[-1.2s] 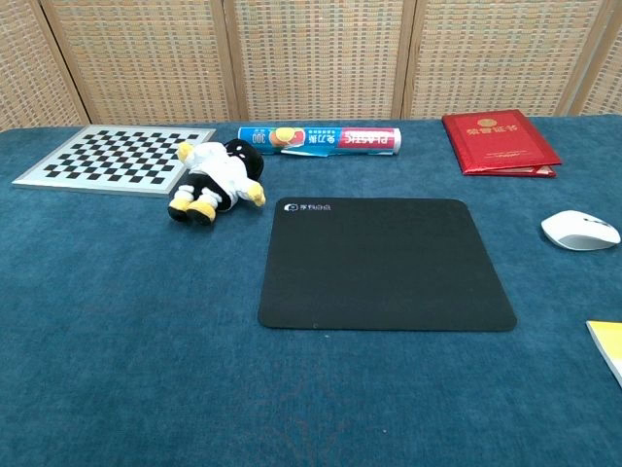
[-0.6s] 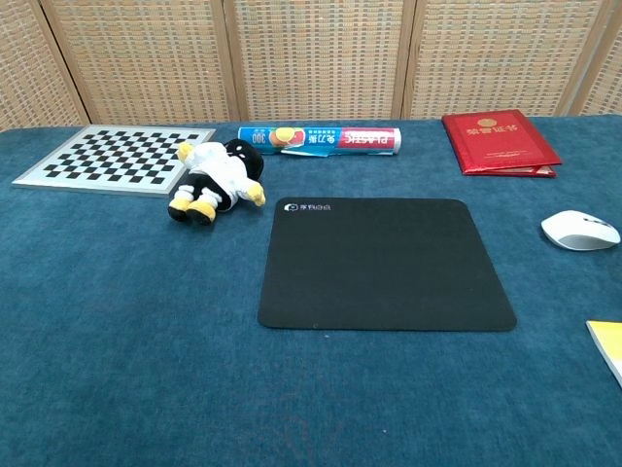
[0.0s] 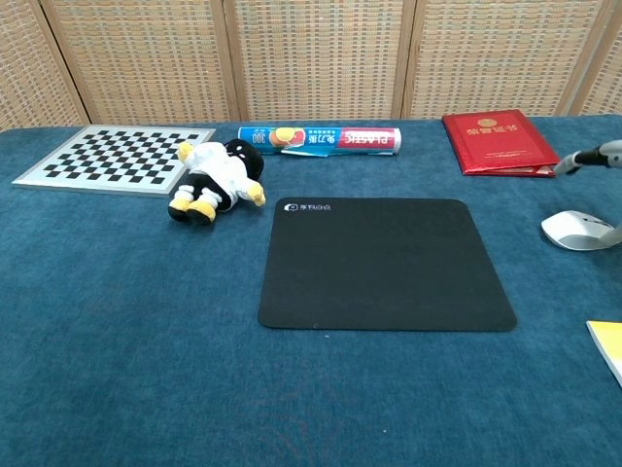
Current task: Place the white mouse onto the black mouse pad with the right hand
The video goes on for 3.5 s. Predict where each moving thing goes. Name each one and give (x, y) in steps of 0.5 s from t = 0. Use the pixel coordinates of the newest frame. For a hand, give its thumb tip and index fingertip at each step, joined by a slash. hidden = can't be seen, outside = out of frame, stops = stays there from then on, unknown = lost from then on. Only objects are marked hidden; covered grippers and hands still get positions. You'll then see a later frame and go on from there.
white computer mouse: (580, 231) (578, 229) (548, 215) (441, 216) (378, 245) (365, 251) (342, 251) (340, 251)
right robot hand: (601, 240)/(556, 171) (599, 252)/(555, 193) (562, 234)/(535, 191) (467, 228)/(416, 201) (406, 245)/(351, 238) (395, 245)/(337, 245) (386, 234)/(310, 246) (453, 181)/(360, 157)

